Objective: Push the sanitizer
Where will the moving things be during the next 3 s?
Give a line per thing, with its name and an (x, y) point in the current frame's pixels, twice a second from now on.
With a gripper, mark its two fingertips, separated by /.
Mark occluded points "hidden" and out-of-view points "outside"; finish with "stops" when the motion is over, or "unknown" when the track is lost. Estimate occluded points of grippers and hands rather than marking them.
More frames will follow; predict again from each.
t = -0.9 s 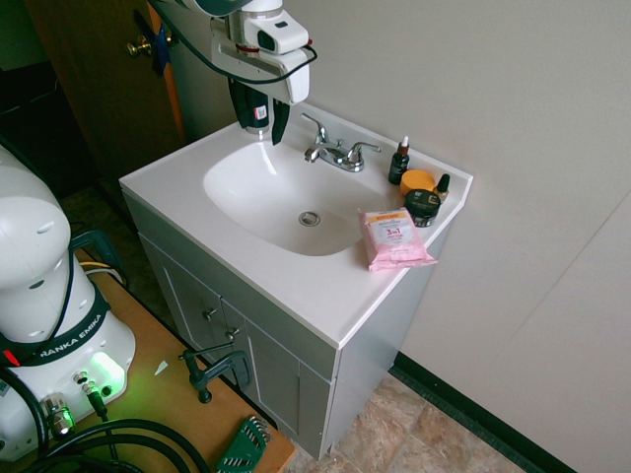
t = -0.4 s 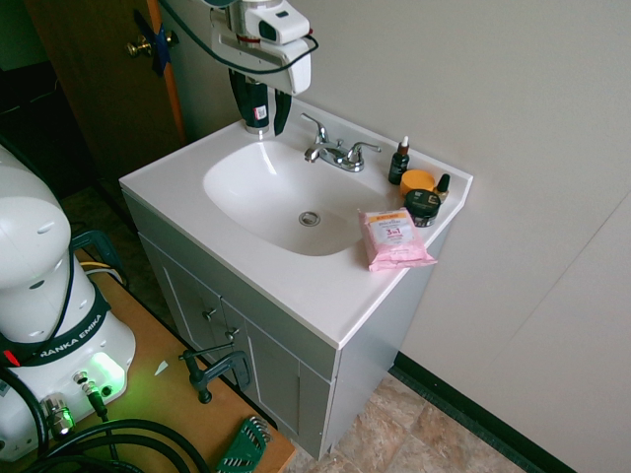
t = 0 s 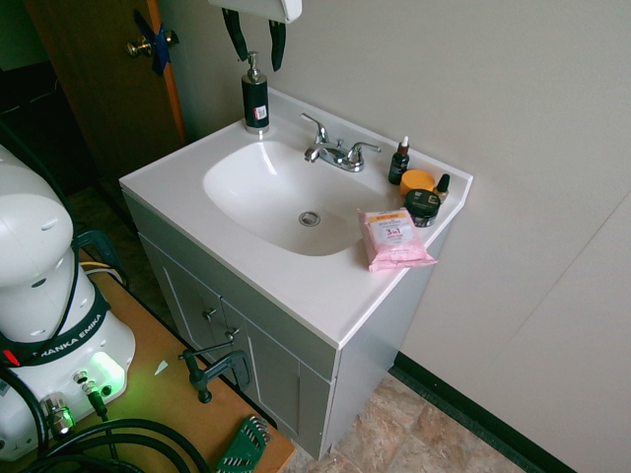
gripper: (279, 67)/(248, 57) (266, 34)/(236, 28) (256, 30)/(238, 26) (254, 41)/(248, 40) (253, 48)/(253, 48) (253, 52)/(253, 52) (254, 53)/(254, 53)

